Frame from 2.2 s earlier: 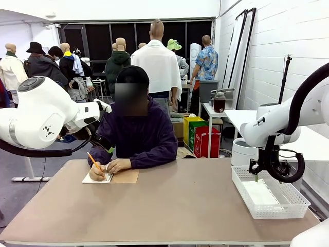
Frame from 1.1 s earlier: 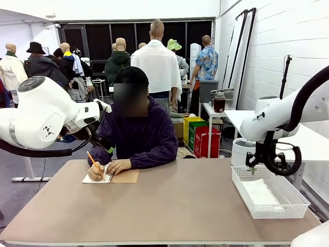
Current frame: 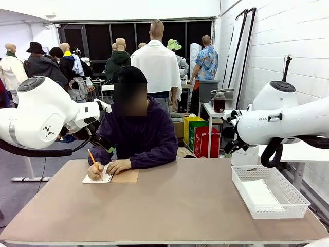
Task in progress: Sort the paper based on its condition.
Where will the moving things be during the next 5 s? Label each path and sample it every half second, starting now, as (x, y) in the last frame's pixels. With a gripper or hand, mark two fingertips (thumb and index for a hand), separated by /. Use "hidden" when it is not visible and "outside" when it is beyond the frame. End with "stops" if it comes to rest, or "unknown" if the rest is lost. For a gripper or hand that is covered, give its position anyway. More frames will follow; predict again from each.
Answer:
orange pencil: (96, 165) (95, 165) (94, 164) (92, 164) (89, 165) (89, 165) (88, 165) (87, 165) (85, 165) stops
hand on the left: (102, 173)/(100, 177) (101, 173)/(99, 177) (99, 173)/(97, 177) (97, 172)/(95, 177) (95, 173)/(93, 178) (94, 173)/(93, 178) (93, 173)/(91, 177) (91, 173)/(90, 177) (90, 173)/(88, 177) (88, 173)/(85, 178) (86, 172)/(83, 177)
robot's right gripper: (244, 151)/(228, 157) (244, 152)/(227, 157) (225, 144)/(212, 150) (216, 139)/(206, 146) stops

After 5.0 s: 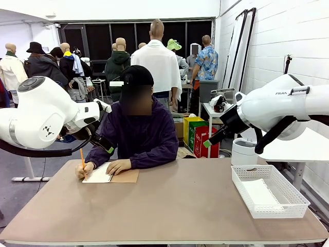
orange pencil: (83, 164) (81, 161) (104, 160) (134, 165) (148, 169) (149, 171) (151, 173) stops
white notebook page: (99, 172) (99, 172) (99, 172) (99, 172) (99, 172) (100, 172) (100, 171) (102, 170) (104, 169) (107, 165) (112, 160)
hand on the left: (86, 172)/(83, 177) (80, 168)/(76, 171) (101, 162)/(97, 166) (105, 170)/(100, 175) (106, 174)/(101, 179) (106, 174)/(103, 179) (106, 174)/(104, 179) (109, 173)/(105, 177) (112, 173)/(106, 179) (120, 167)/(114, 172) (129, 158)/(124, 163)
hand on the right: (111, 166)/(106, 173) (111, 166)/(106, 173) (113, 159)/(112, 164) (134, 161)/(133, 166) (145, 162)/(143, 166) (145, 161)/(142, 164) (146, 160)/(141, 162) (130, 164)/(127, 170) (119, 168)/(117, 178) (121, 167)/(116, 178) (123, 166)/(116, 178)

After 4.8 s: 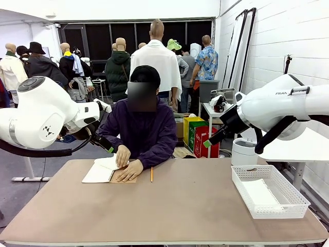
white notebook page: (109, 163) (116, 155) (120, 149) (128, 140) (132, 144) (137, 143) (134, 144) (135, 147) (136, 144) (130, 142) (129, 142)
hand on the left: (125, 162)/(121, 167) (133, 152)/(130, 157) (137, 144)/(134, 149) (132, 131)/(129, 136) (126, 136)/(125, 140) (124, 137)/(123, 143) (125, 140)/(123, 145) (129, 141)/(128, 145) (131, 141)/(130, 150) (129, 140)/(132, 149) (129, 139)/(132, 146)
hand on the right: (122, 167)/(116, 178) (123, 165)/(116, 178) (123, 165)/(116, 178) (122, 163)/(118, 172) (139, 147)/(135, 150) (145, 149)/(141, 151) (144, 149)/(140, 151) (146, 146)/(140, 151) (145, 141)/(136, 145) (138, 137)/(130, 141) (134, 136)/(127, 140)

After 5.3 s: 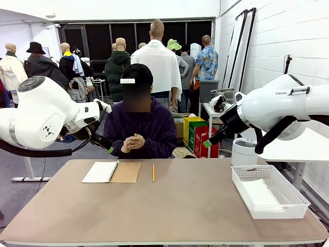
orange pencil: (153, 173) (153, 173) (153, 173) (153, 173) (153, 173) (153, 173) (153, 173) (154, 174) (147, 164) (120, 149) (110, 156)
white notebook page: (132, 143) (130, 141) (129, 142) (131, 141) (142, 148) (157, 179) (158, 188) stops
round white trash bin lid: (246, 143) (246, 143) (246, 143) (246, 143) (246, 143) (246, 143) (246, 143) (246, 143) (246, 143) (250, 132) (250, 132)
hand on the left: (130, 138)/(131, 147) (133, 132)/(131, 130) (133, 128)/(133, 124) (133, 127)/(138, 129) (129, 137)/(129, 144) (129, 150)/(127, 155) (127, 152)/(126, 156) (126, 151)/(124, 155) (125, 152)/(123, 157) (118, 148)/(118, 153) (112, 158)/(112, 163)
hand on the right: (135, 135)/(127, 139) (132, 137)/(122, 141) (130, 141)/(119, 144) (132, 139)/(123, 143) (138, 145)/(135, 148) (155, 170)/(146, 174) (156, 163)/(149, 164) (154, 163)/(149, 167) (152, 160)/(148, 158) (127, 142)/(128, 148) (121, 152)/(120, 160)
robot's right gripper: (214, 137)/(205, 145) (214, 137)/(205, 145) (214, 137)/(205, 145) (214, 137)/(205, 145) (214, 137)/(205, 145) (214, 137)/(205, 145) (214, 137)/(205, 145) (214, 137)/(205, 145) (213, 138)/(204, 146) (200, 147)/(191, 155) (193, 153)/(186, 162)

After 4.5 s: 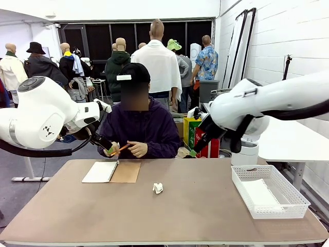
orange pencil: (120, 149) (110, 156) (101, 163) (97, 166) (97, 165) (96, 165) (95, 164) (92, 165) (92, 165) (90, 165) (88, 165)
hand on the left: (118, 148)/(118, 153) (112, 158)/(112, 163) (106, 169)/(105, 173) (104, 173)/(103, 178) (103, 173)/(102, 178) (102, 173)/(100, 178) (100, 173)/(98, 178) (98, 173)/(96, 178) (98, 173)/(96, 178) (96, 173)/(94, 178) (95, 173)/(93, 178)
hand on the right: (127, 142)/(128, 148) (121, 152)/(120, 160) (116, 162)/(111, 171) (113, 166)/(108, 175) stops
robot's right gripper: (200, 147)/(191, 155) (193, 153)/(186, 162) (193, 153)/(185, 162) (184, 159)/(177, 168) (170, 170)/(165, 180) (166, 171)/(162, 181) (166, 172)/(161, 183) (164, 178)/(161, 188) (162, 177)/(159, 187) (161, 181)/(159, 190) (160, 184)/(158, 193)

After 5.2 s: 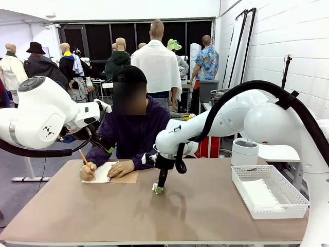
orange pencil: (87, 165) (88, 165) (87, 165) (86, 165) (84, 165) (82, 166) (81, 166) (82, 165) (94, 162) (106, 158) (136, 165)
white notebook page: (157, 188) (155, 184) (158, 174) (180, 148) (190, 144) (197, 141) (214, 131) (238, 124) (242, 127) (246, 130) (249, 134)
hand on the left: (94, 173)/(92, 178) (94, 173)/(92, 178) (93, 173)/(91, 178) (91, 173)/(89, 178) (89, 173)/(87, 178) (87, 173)/(84, 178) (85, 173)/(83, 178) (86, 172)/(84, 177) (96, 165)/(93, 169) (106, 159)/(103, 162) (106, 167)/(101, 172)
hand on the right: (113, 166)/(107, 175) (113, 166)/(107, 175) (113, 166)/(107, 175) (113, 166)/(107, 175) (113, 166)/(107, 175) (113, 166)/(107, 175) (113, 166)/(107, 175) (113, 165)/(108, 174) (114, 161)/(111, 168) (114, 157)/(114, 162) (137, 160)/(136, 164)
robot's right gripper: (160, 185)/(158, 192) (158, 188)/(157, 190) (158, 180)/(157, 181) (182, 154)/(180, 154) (200, 148)/(198, 149) (197, 149)/(195, 150) (218, 133)/(216, 134) (244, 130)/(242, 130) (245, 131)/(242, 130) (246, 131)/(243, 131) (250, 135)/(247, 134)

